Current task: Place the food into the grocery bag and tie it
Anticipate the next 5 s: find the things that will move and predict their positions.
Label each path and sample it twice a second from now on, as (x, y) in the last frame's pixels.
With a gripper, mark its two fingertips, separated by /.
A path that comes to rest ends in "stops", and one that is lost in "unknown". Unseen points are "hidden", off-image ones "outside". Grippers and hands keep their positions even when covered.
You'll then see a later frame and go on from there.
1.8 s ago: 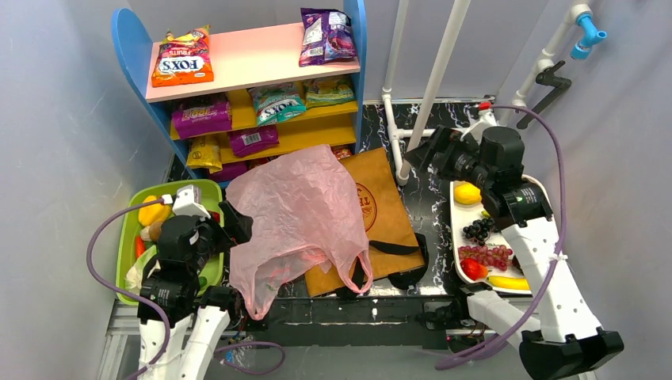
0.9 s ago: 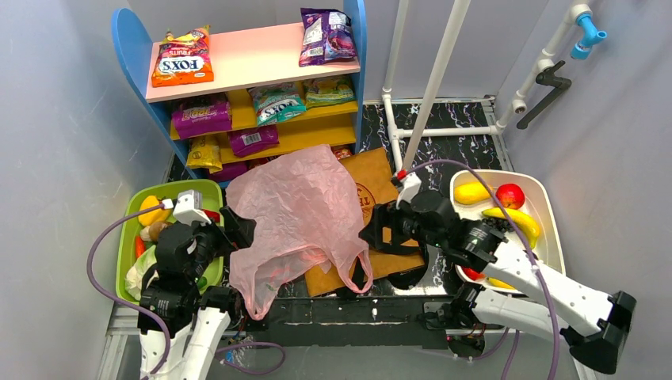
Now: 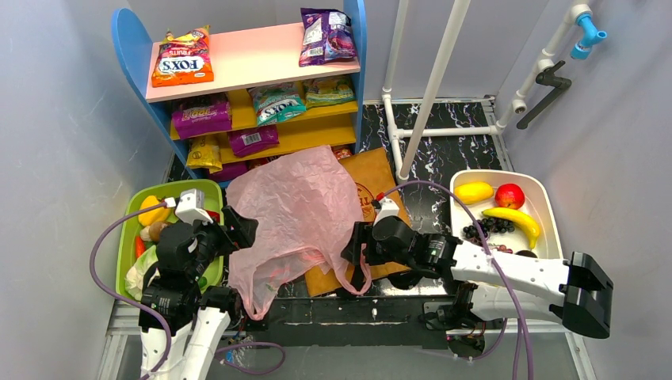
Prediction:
pink plastic bag: (294, 219) (293, 219) (292, 217) (293, 214) (290, 207) (294, 201) (296, 199) (297, 198) (296, 217) (293, 244) (296, 237)
robot's left gripper: (227, 226)/(257, 220) (228, 226)/(258, 220) (227, 226)/(258, 220) (240, 219)/(268, 218) (238, 202)/(266, 203) (256, 193)/(284, 204) (277, 201)/(298, 216) (287, 198)/(289, 198) (275, 194)/(276, 194) (284, 223)/(285, 223) (292, 216)/(293, 216)
robot's right gripper: (342, 253)/(362, 251) (339, 252)/(352, 252) (340, 245)/(340, 245) (335, 223)/(335, 223) (324, 200)/(324, 200) (318, 177)/(318, 177) (316, 173)/(316, 173) (320, 172)/(320, 172) (318, 181)/(318, 181) (313, 166)/(315, 166) (322, 138)/(347, 136)

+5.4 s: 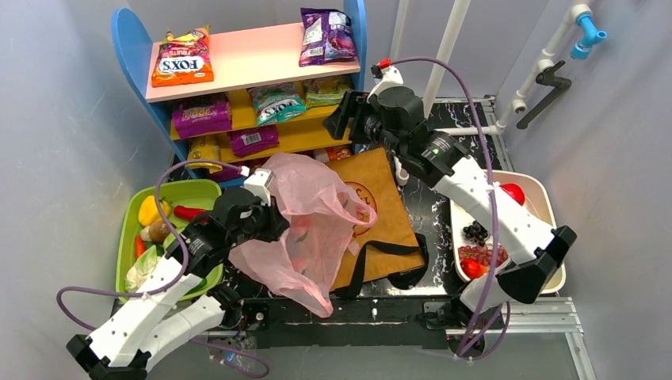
robot's left gripper: (288, 223)/(289, 223) (278, 223)/(279, 224) (275, 224)/(276, 224) stops
robot's right gripper: (324, 121)/(347, 122) (301, 115)/(320, 120) (299, 103)/(313, 109) (297, 98)/(306, 103) (296, 97)/(306, 103) (299, 119)/(309, 125) (297, 119)/(308, 126) (297, 115)/(309, 123) (293, 103)/(305, 111) (292, 104)/(301, 110) (296, 107)/(296, 107)

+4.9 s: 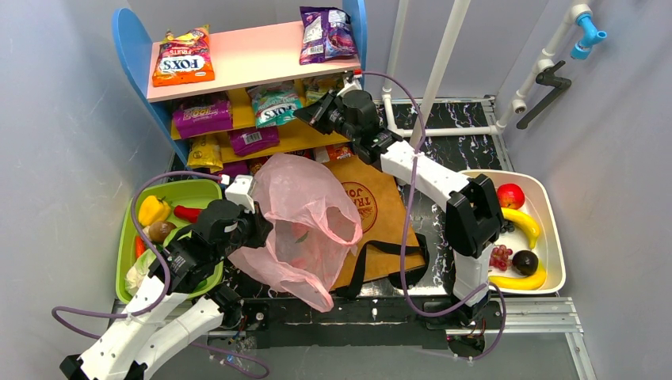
pink plastic bag: (297, 228) (297, 228) (299, 231) (298, 232) (295, 233) (295, 232) (295, 231) (293, 227) (288, 226) (285, 235) (291, 241)
teal Fox's candy packet: (275, 103) (281, 128) (314, 151) (324, 173) (321, 211) (314, 226) (305, 225) (299, 218) (309, 205) (297, 222) (293, 237)
robot's left gripper: (272, 224)/(273, 224) (275, 223)/(276, 223) (282, 214)/(283, 214) (285, 210)/(287, 210) (288, 204)/(289, 204) (287, 200)/(288, 200) (285, 197)/(286, 198) (281, 206)/(283, 206) stops
robot's right gripper: (297, 112)/(297, 112) (303, 131)/(303, 131) (323, 135)/(323, 135) (340, 165)/(340, 165) (330, 205)/(330, 205) (321, 218)/(321, 218) (308, 214)/(308, 214) (308, 191)/(308, 191) (304, 196)/(304, 196) (289, 226)/(289, 226) (278, 245)/(289, 230)

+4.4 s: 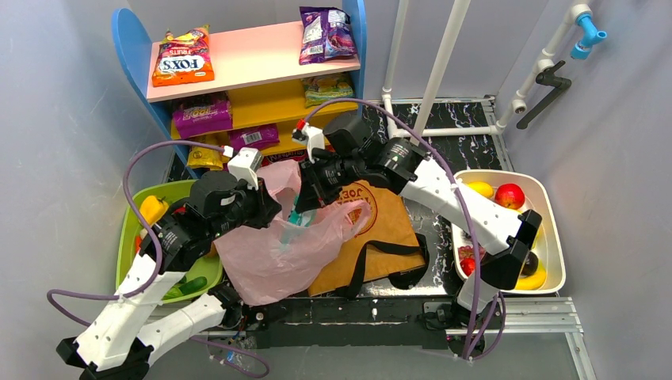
pink plastic bag: (284, 234) (290, 240) (296, 246) (292, 243) (291, 239) stops
teal Fox's candy packet: (298, 219) (294, 234) (289, 249) (284, 248) (281, 245) stops
robot's left gripper: (280, 206)/(281, 206) (279, 205)/(280, 206) (274, 213)/(276, 213) (262, 222)/(263, 222) (250, 230)/(251, 230) stops
robot's right gripper: (296, 209)/(296, 209) (283, 237)/(286, 234) (283, 240)/(296, 222) (301, 183)/(325, 163) (309, 140)/(334, 130) (292, 127)/(313, 124) (300, 70)/(330, 64) (312, 53)/(345, 43) (314, 47)/(347, 35) (312, 46)/(340, 36) (331, 40)/(334, 40)

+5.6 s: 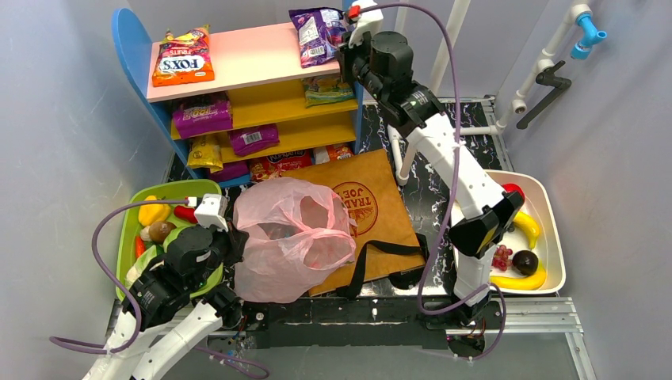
robot's right gripper: (337, 52)/(337, 52) (328, 52)/(354, 47) (330, 56)/(351, 62) (335, 49)/(353, 57) (332, 46)/(348, 54) (329, 51)/(346, 57) (335, 50)/(344, 54) (337, 51)/(337, 51) (330, 63)/(330, 63) (319, 77)/(341, 76) (323, 75)/(349, 78)

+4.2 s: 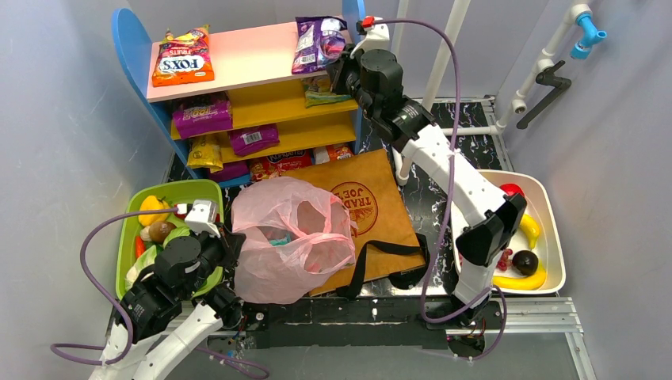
dark purple candy packet: (319, 44) (317, 46) (314, 47) (312, 49) (312, 68) (324, 118) (338, 173) (334, 220) (313, 251) (282, 257) (297, 244)
robot's right gripper: (329, 65)/(329, 65) (318, 77)/(341, 77) (323, 73)/(349, 77) (324, 63)/(337, 65) (327, 66)/(327, 66) (326, 80)/(326, 80) (336, 119)/(336, 119) (337, 173)/(337, 173) (331, 216)/(331, 216) (298, 240)/(298, 240) (259, 242)/(259, 242)

